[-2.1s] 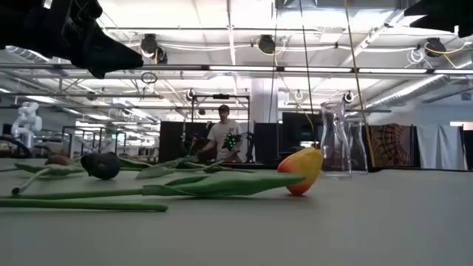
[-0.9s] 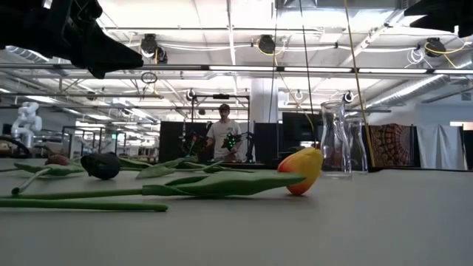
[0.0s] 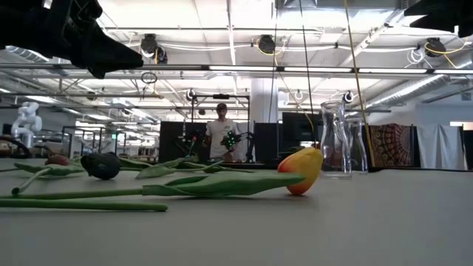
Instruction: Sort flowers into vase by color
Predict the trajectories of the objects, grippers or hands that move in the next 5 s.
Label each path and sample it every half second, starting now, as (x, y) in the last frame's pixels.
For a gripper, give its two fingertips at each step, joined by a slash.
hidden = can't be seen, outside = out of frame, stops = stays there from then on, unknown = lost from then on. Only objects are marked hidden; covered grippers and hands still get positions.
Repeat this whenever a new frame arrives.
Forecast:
robot's left gripper: (143, 62)/(141, 57) (143, 62)/(141, 57) (143, 62)/(141, 57) (143, 62)/(141, 57) (143, 62)/(141, 57) (144, 61)/(141, 56) (148, 54)/(150, 44) (145, 38)/(146, 26) outside outside (177, 64)/(185, 59)

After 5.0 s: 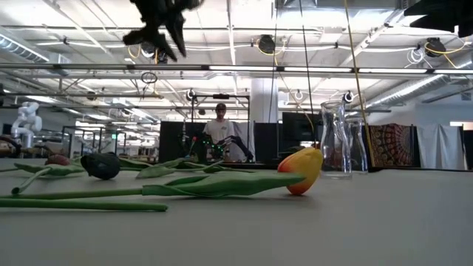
dark purple tulip: (167, 163) (167, 163) (167, 163) (167, 163) (167, 163) (167, 163) (168, 163) (169, 163) (169, 163) (169, 162) (169, 135)
robot's left gripper: (177, 64)/(185, 59) (156, 107)/(166, 106) (159, 136)/(167, 138) (156, 154)/(164, 157) (163, 156)/(171, 159) (163, 157)/(171, 159) (152, 164)/(161, 166) (157, 170)/(165, 171) (160, 170)/(161, 171) (158, 170)/(158, 170) (157, 139)/(157, 139)

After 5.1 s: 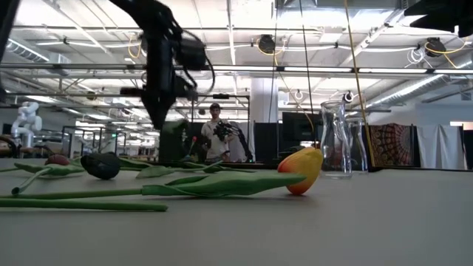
dark purple tulip: (169, 129) (187, 75) (205, 21) (230, 26) (264, 29) (265, 26) (267, 23) (272, 21) (279, 20) (282, 17) (286, 11)
robot's left gripper: (158, 129)/(158, 129) (170, 77)/(170, 77) (211, 12)/(211, 12) (239, 11)/(239, 11) (266, 8)/(266, 8) outside (268, 1)/(268, 1) outside outside outside outside
robot's right gripper: (404, 14)/(408, 25) (404, 13)/(408, 24) (404, 9)/(408, 21) (398, 13)/(402, 27) outside/(378, 14) outside/(347, 10) outside/(305, 6) outside outside outside outside

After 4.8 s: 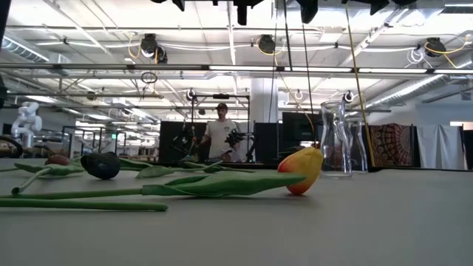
dark purple tulip: (285, 13) (288, 9) (288, 9) (286, 10) (302, 19) (330, 33) (351, 46) (342, 56) (337, 68) (337, 84) (338, 104)
robot's left gripper: outside outside outside outside outside (251, 4)/outside (249, 7)/(252, 1) stops
robot's right gripper: outside outside outside outside outside (333, 6)/(333, 6) (342, 33)/(342, 33) (333, 43)/(333, 43) (327, 55)/(327, 55) (329, 63)/(329, 63) (328, 56)/(332, 58)

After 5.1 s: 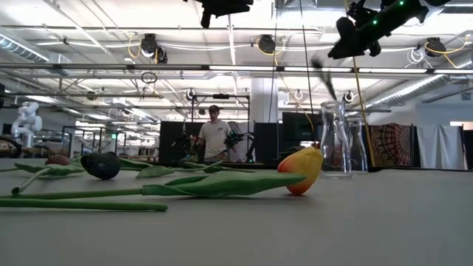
robot's left gripper: (249, 8)/(252, 2) (249, 10)/(252, 3) (231, 48)/(236, 41) (187, 64)/(196, 58) (147, 93)/(158, 90) (141, 138)/(151, 139) (150, 146)/(168, 148) (155, 165)/(171, 168) (156, 168)/(171, 172) (148, 175)/(160, 178) (154, 177)/(158, 178)
robot's right gripper: (328, 56)/(332, 58) (340, 49)/(347, 52) (353, 20)/(359, 26) (353, 16)/(357, 24) stops

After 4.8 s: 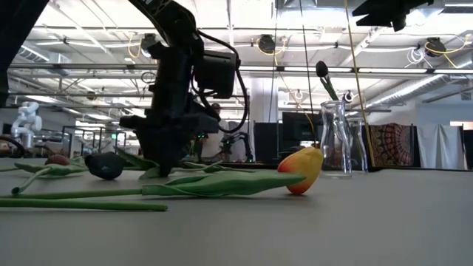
dark purple tulip: (142, 167) (139, 162) hidden hidden hidden hidden (280, 7) hidden hidden hidden (310, 1)
robot's left gripper: (151, 176)/(161, 178) (156, 174)/(157, 174) (165, 136)/(166, 136) (232, 64)/(232, 64) outside outside (294, 7)/(294, 6) (297, 2)/(297, 2) outside outside outside
robot's right gripper: (353, 15)/(355, 24) (353, 15)/(355, 24) (353, 16)/(355, 23) (359, 6)/(360, 9) outside outside outside outside outside outside outside

